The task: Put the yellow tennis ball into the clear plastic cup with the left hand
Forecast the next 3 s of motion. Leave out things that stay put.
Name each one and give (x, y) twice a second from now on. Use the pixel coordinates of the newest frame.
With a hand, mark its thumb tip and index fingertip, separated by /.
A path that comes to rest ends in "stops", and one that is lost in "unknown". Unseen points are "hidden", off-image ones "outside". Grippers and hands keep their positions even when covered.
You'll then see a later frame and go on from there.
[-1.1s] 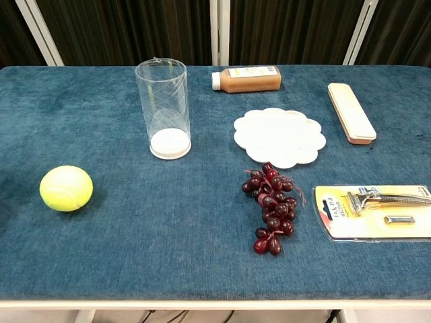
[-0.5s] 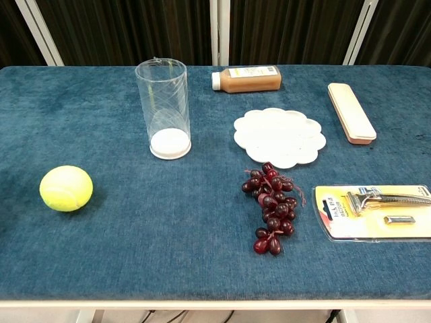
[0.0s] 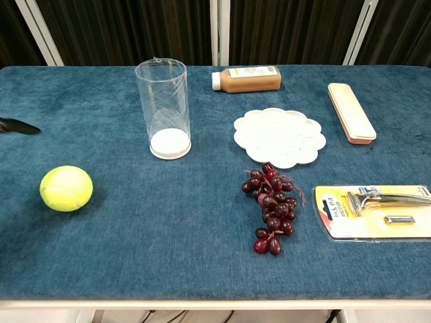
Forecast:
yellow tennis ball: (66, 188) (66, 189) (59, 197) (54, 114) (100, 33) (138, 42) (166, 85)
left robot hand: (0, 219)/(40, 131) (41, 234)/(89, 153) (58, 225)/(83, 182) (60, 143)/(74, 97) (107, 65)/(114, 13) (143, 72)/(150, 22) (152, 71)/(166, 9)

